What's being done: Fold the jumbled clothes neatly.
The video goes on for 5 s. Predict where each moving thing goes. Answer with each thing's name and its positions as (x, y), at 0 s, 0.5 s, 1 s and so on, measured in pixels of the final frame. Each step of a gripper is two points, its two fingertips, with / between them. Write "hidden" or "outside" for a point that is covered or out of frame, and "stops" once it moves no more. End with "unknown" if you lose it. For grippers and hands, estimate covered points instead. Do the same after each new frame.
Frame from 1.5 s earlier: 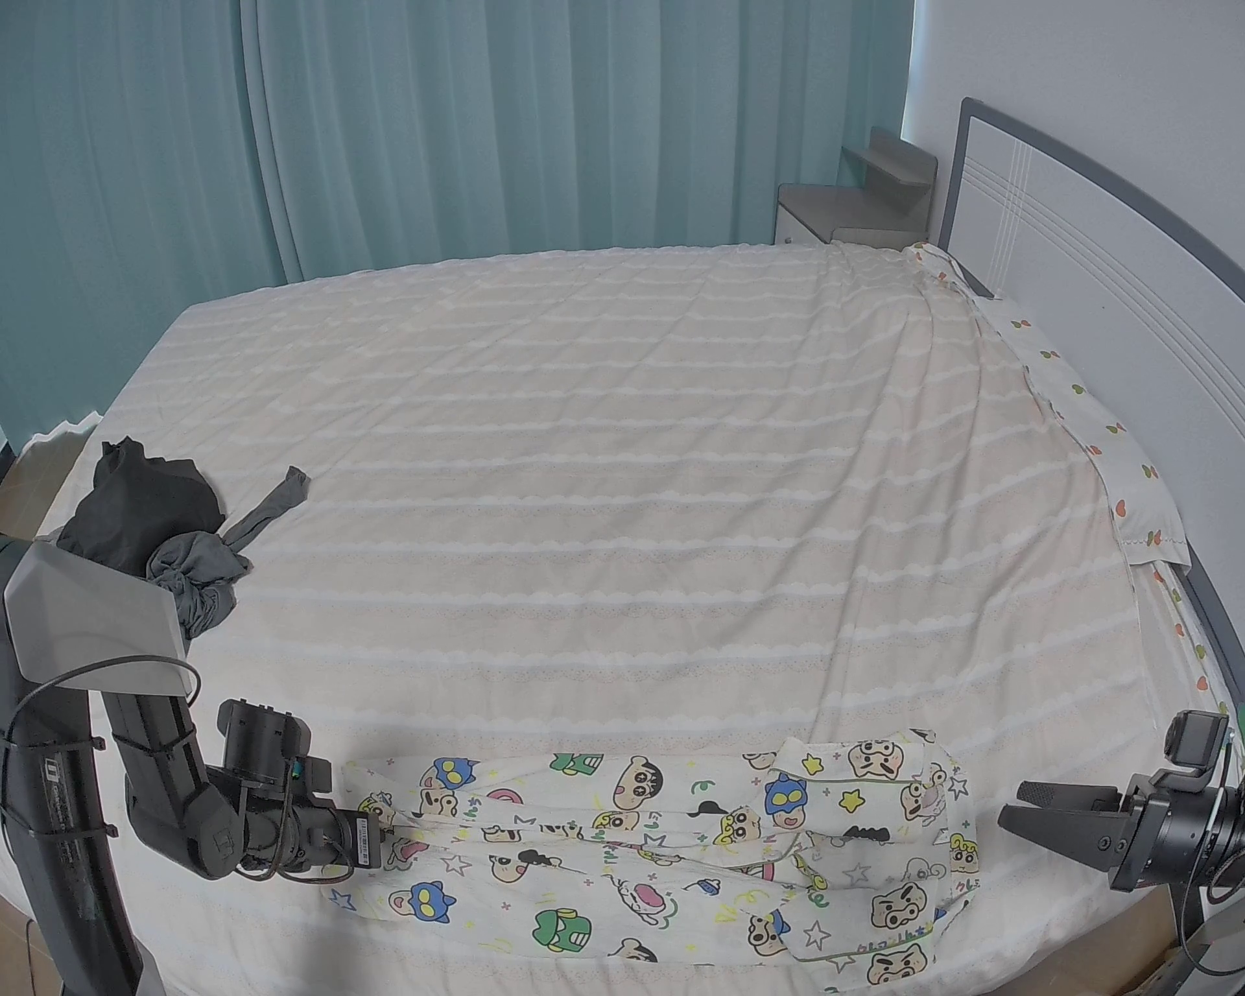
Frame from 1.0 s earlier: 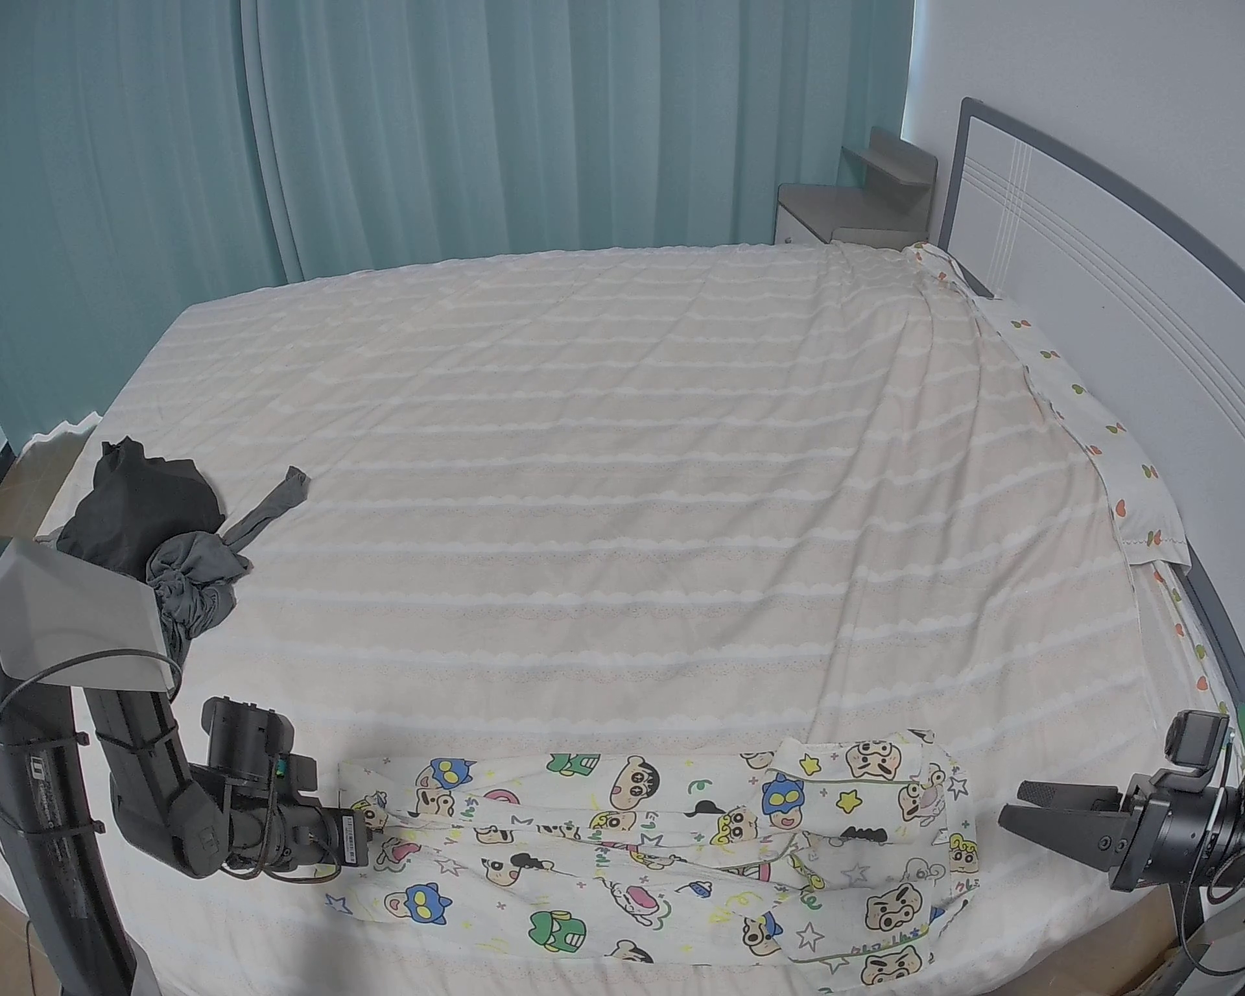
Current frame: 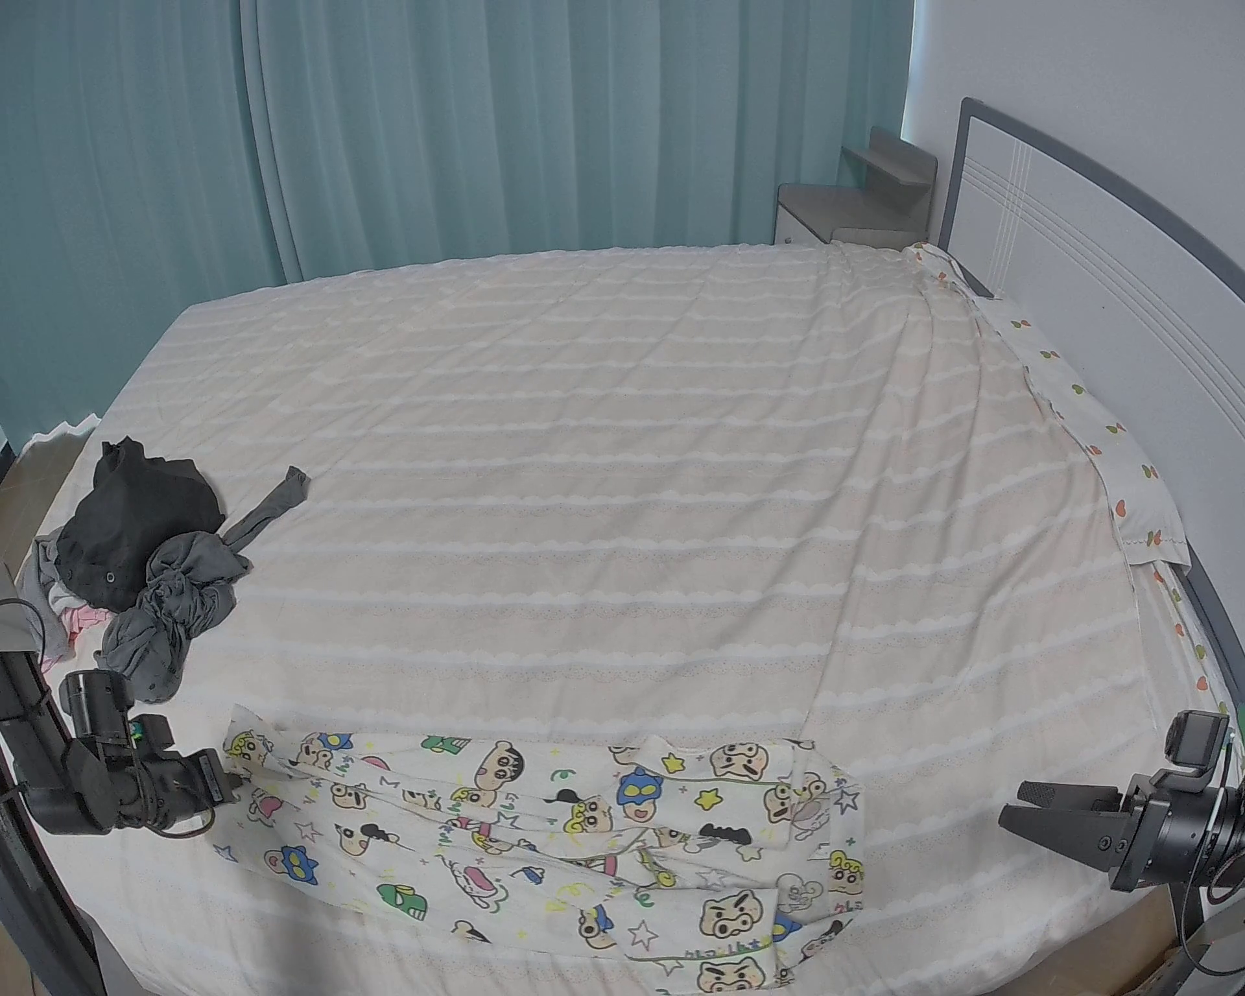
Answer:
white cartoon-print shirt: (552, 848) (481, 838) (410, 829) (447, 832) (482, 839) (498, 843) (507, 844) stops
robot's left gripper: (232, 781)/(235, 780) (144, 751)/(146, 749) (119, 716)/(121, 714) (246, 715)/(249, 713) (434, 785)/(440, 784) (576, 841)/(583, 840) (551, 867)/(649, 862) (555, 865)/(678, 860) (572, 830)/(700, 817) (387, 809)/(469, 774) (328, 843)/(376, 804)
robot's right gripper: (1010, 804)/(1025, 780) (1008, 808)/(1024, 785) (1008, 809)/(1023, 786) (1008, 808)/(1024, 786) (1008, 807)/(1024, 785) (1009, 806)/(1025, 784) (1009, 807)/(1024, 785) (1009, 807)/(1025, 785) (1008, 807)/(1024, 785) (997, 819)/(1015, 796) (968, 819)/(993, 801)

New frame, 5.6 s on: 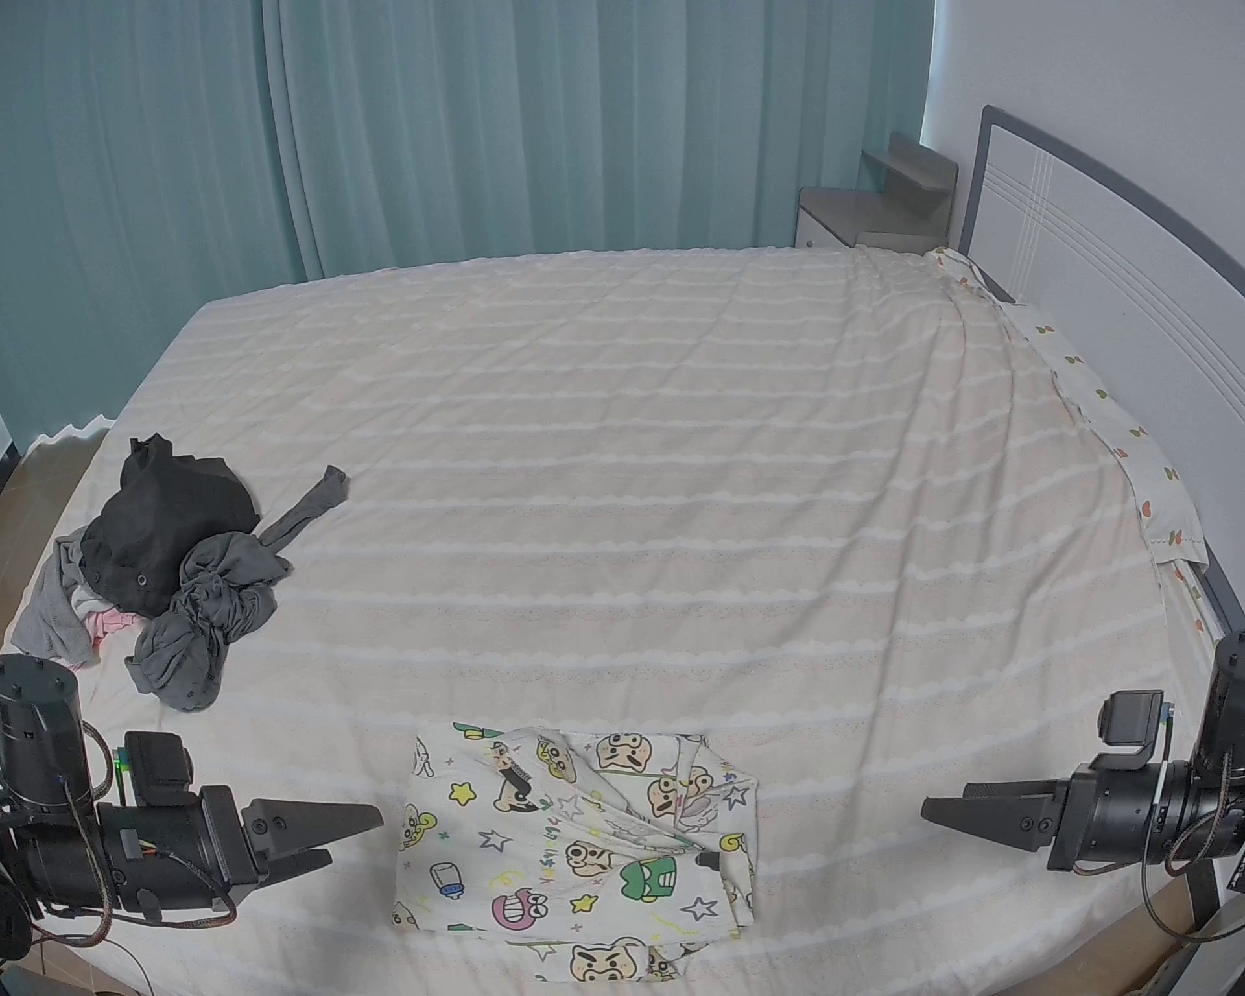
white cartoon-print shirt: (578, 846) (588, 836) (589, 827) (592, 819) (625, 819) (659, 825) (673, 829) stops
robot's left gripper: (325, 858)/(369, 821) (330, 867)/(373, 832) (323, 845)/(364, 804) (320, 839)/(361, 794) (326, 844)/(367, 799) (327, 846)/(369, 801) (330, 849)/(373, 804) (333, 845)/(375, 800) (336, 851)/(380, 807) stops
robot's right gripper: (930, 795)/(969, 781) (887, 800)/(937, 785) (820, 730)/(890, 729) (686, 725)/(788, 718) (616, 728)/(728, 713) (588, 755)/(700, 723) (598, 765)/(701, 717) (604, 771)/(693, 729) (666, 734)/(671, 733) (735, 703)/(740, 702) (775, 702)/(779, 702)

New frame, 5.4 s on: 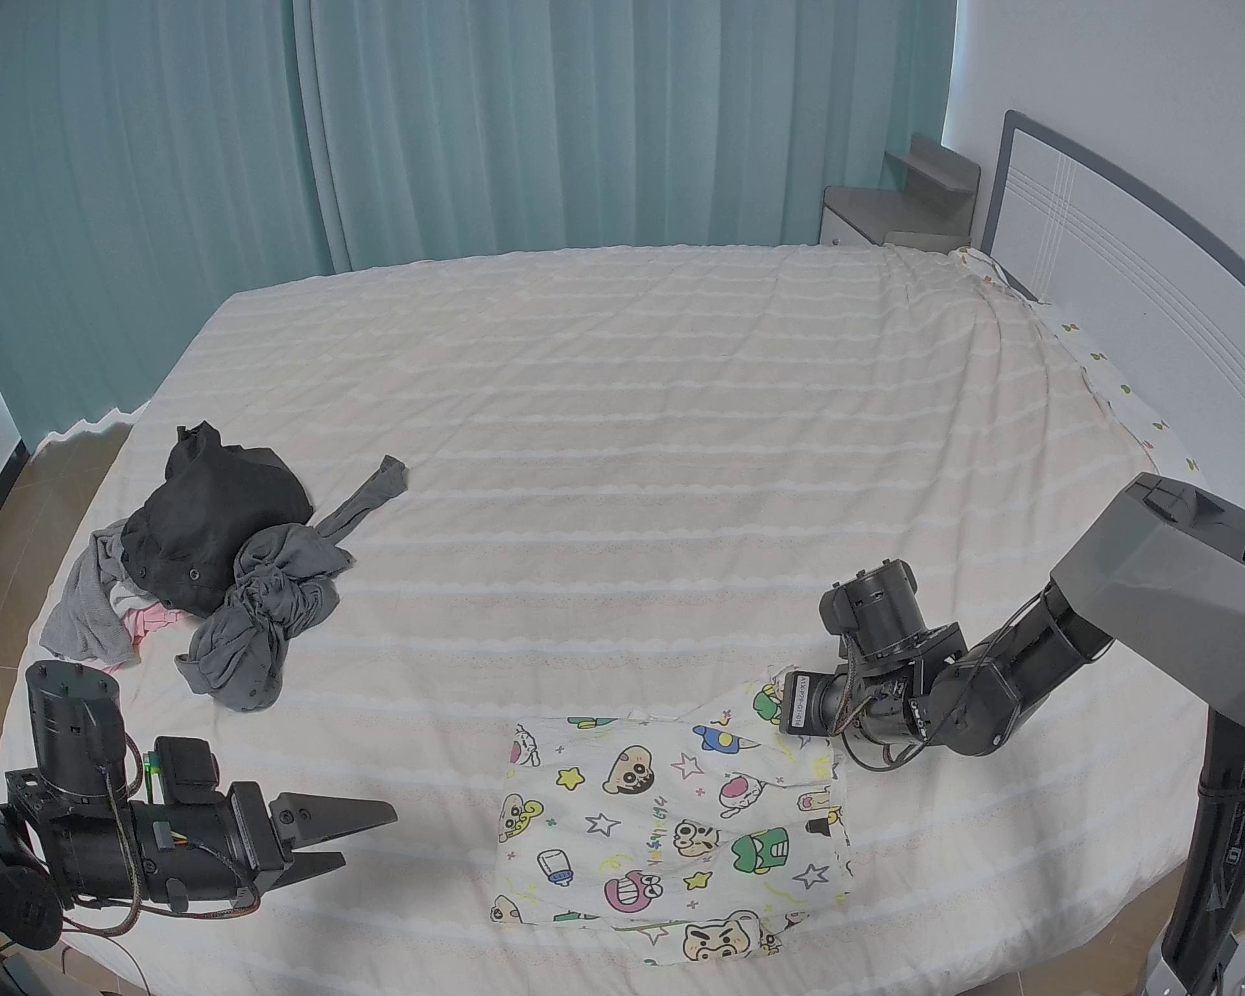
robot's left gripper: (340, 859)/(385, 816) (341, 861)/(387, 818) (345, 868)/(391, 825) (345, 870)/(392, 827) (345, 869)/(391, 826) (346, 869)/(392, 826) (345, 869)/(391, 826) (348, 873)/(394, 829) (349, 870)/(397, 827) (369, 828)/(440, 800) (458, 819)/(539, 807)
robot's right gripper: (795, 699)/(799, 699) (775, 687)/(860, 706) (761, 770)/(852, 788) (735, 827)/(830, 837) (791, 855)/(798, 856) (829, 889)/(833, 889) (833, 920)/(837, 920) (831, 933)/(835, 933) (798, 935)/(895, 925) (808, 843)/(894, 860) (776, 809)/(854, 836)

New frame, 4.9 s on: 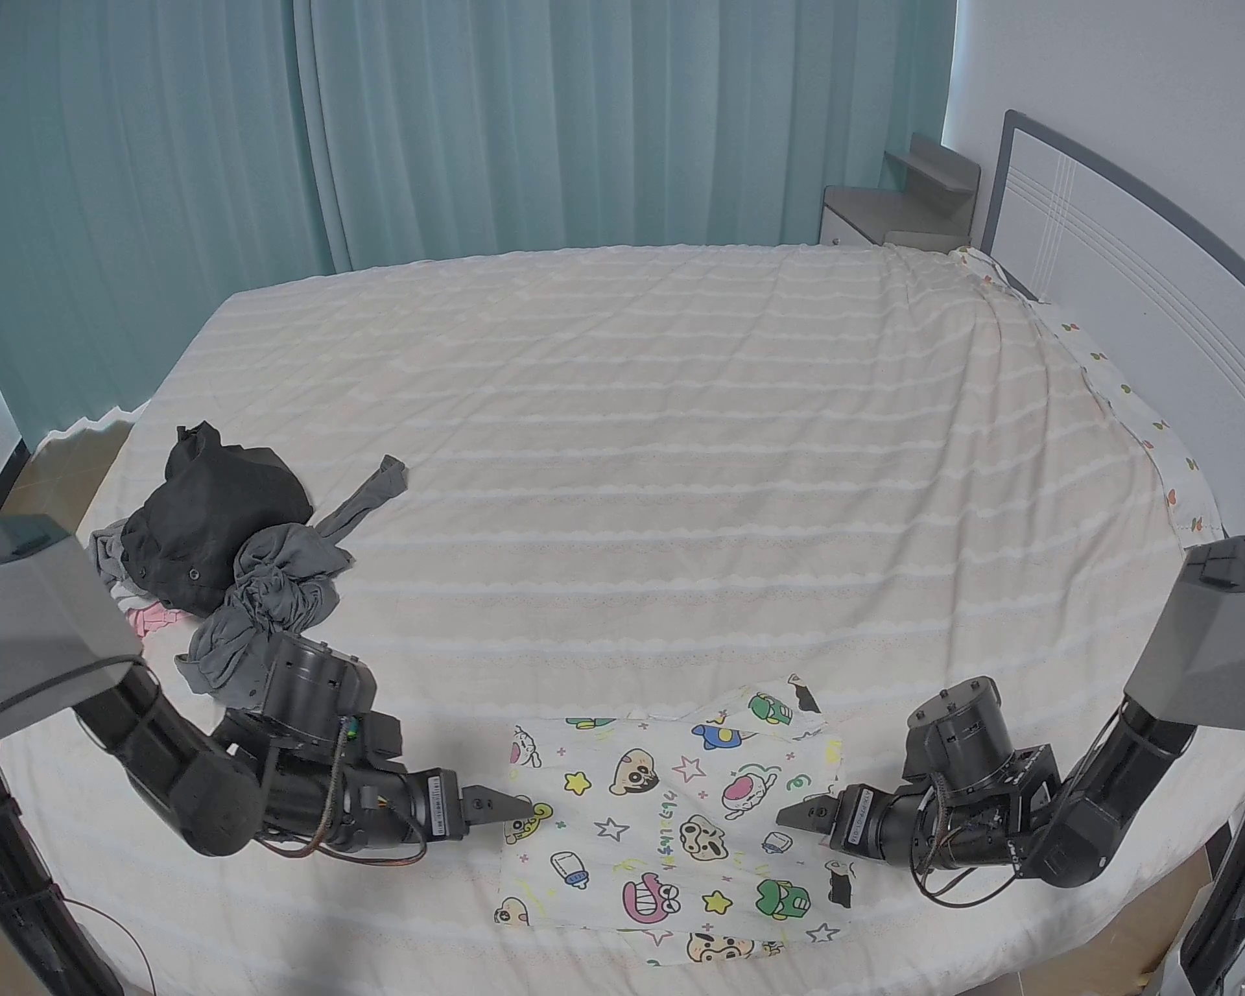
white cartoon-print shirt: (677, 827) (677, 827) (677, 827) (676, 826) (673, 824) (671, 823) (672, 810) (675, 798) (681, 795) (695, 797) (715, 792)
robot's left gripper: (443, 822)/(524, 808) (484, 833)/(565, 823) (494, 839)/(575, 830) (508, 840)/(589, 829) (557, 833)/(575, 830) (570, 825)/(576, 823) (574, 819)/(581, 818) (585, 793)/(591, 790) (608, 797)/(615, 795) (618, 792)/(625, 789) (650, 771)/(657, 768)
robot's right gripper: (780, 808)/(858, 836) (763, 812)/(841, 839) (768, 815)/(846, 839) (733, 824)/(818, 838) (747, 827)/(781, 832) (766, 814)/(771, 816) (769, 810)/(774, 811) (767, 794)/(773, 796) (775, 779)/(780, 781) (786, 768)/(792, 769) (808, 748)/(813, 750)

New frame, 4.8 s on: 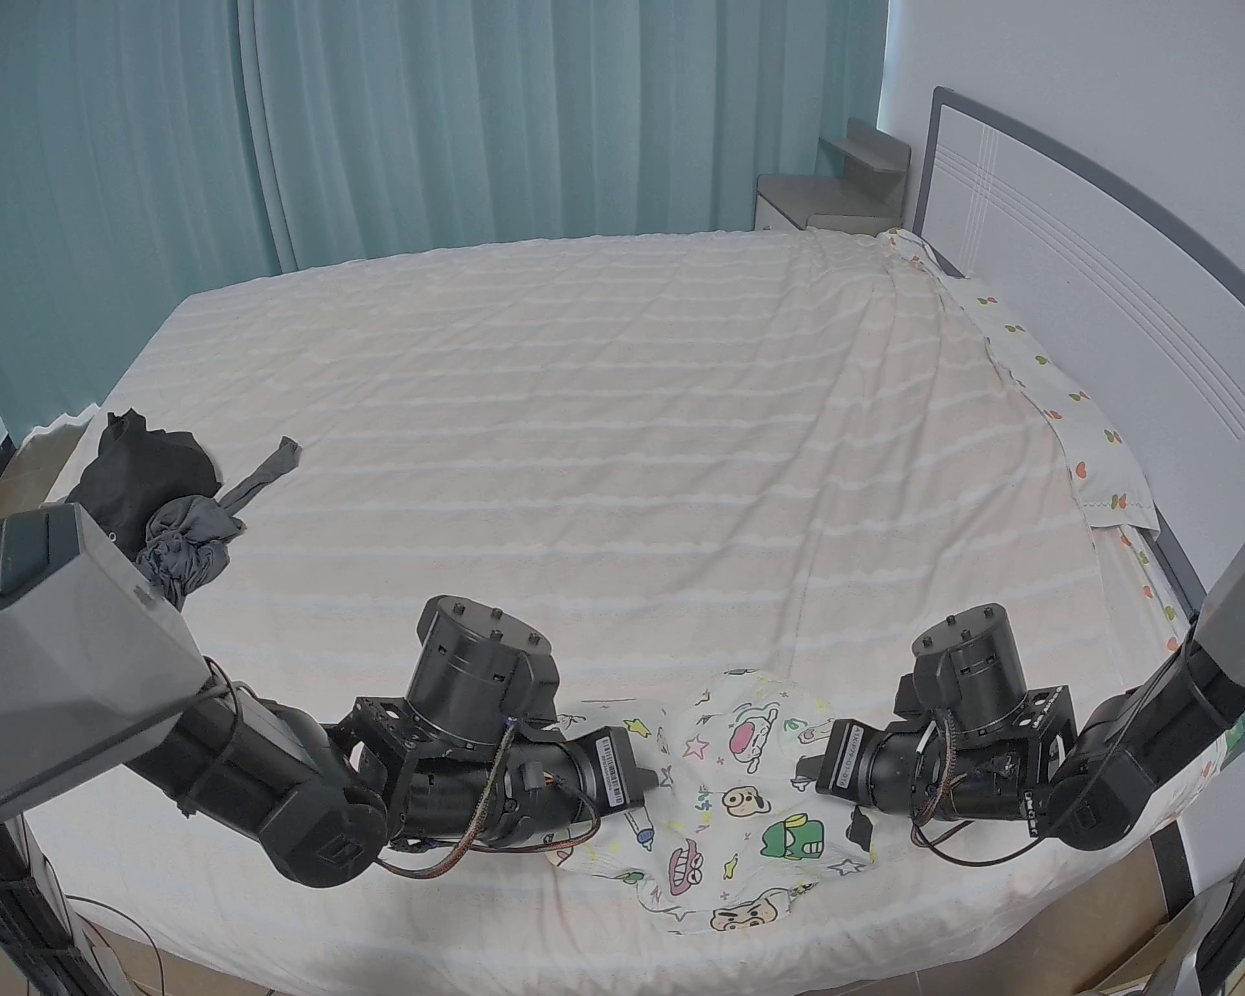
white cartoon-print shirt: (708, 796) (724, 789) (727, 801) (705, 821) (693, 809) (675, 798) stops
robot's left gripper: (643, 777)/(650, 775) (656, 772)/(663, 770) (651, 778)/(658, 775) (608, 815)/(615, 813) (591, 837)/(599, 835) (542, 812)/(549, 810) (544, 821)/(551, 818) (516, 836)/(590, 811) (453, 791)/(540, 749) (516, 794)/(587, 722) (532, 832)/(608, 774)
robot's right gripper: (799, 758)/(804, 760) (816, 739)/(821, 741) (821, 752)/(826, 754) (810, 795)/(815, 797) (773, 805)/(853, 827) (780, 812)/(865, 834) (781, 808)/(864, 830) (785, 793)/(868, 818) (763, 715)/(848, 747) (670, 813)/(765, 826) (705, 846)/(798, 856)

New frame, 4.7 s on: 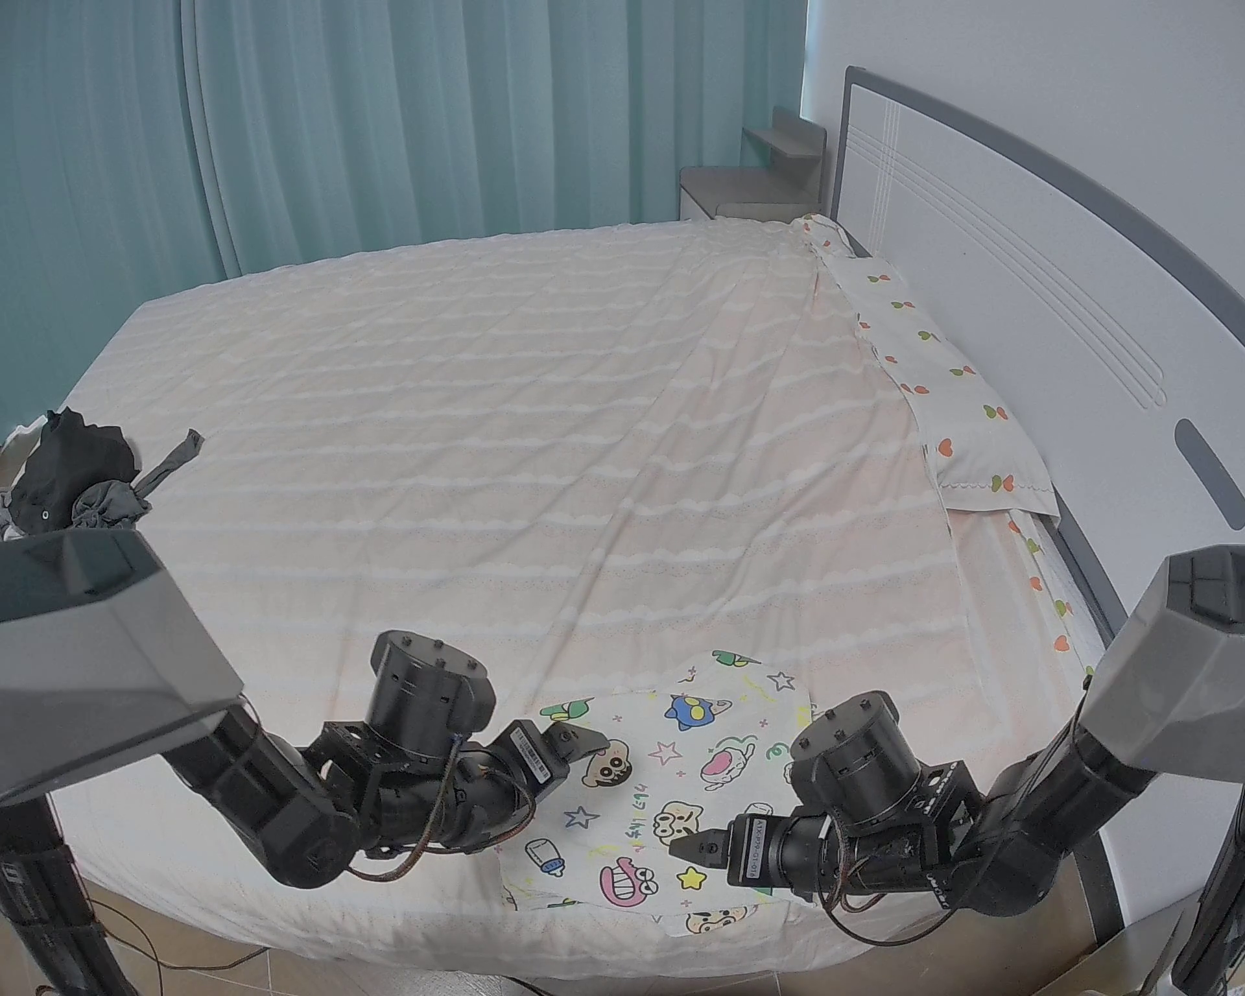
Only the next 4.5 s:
robot's left gripper: (529, 806)/(601, 739) (530, 836)/(606, 780) (514, 762)/(588, 693) (531, 762)/(602, 699) (505, 746)/(571, 681) (441, 665)/(511, 585) (198, 648)/(274, 563) outside outside (43, 831)/(123, 867)
robot's right gripper: (671, 836)/(767, 846) (718, 838)/(809, 851) (751, 741)/(840, 765) (702, 669)/(782, 706) (738, 647)/(811, 688) (853, 558)/(927, 614) (1128, 575)/(1173, 624) outside (1209, 811)/outside (1181, 825)/(1244, 785)

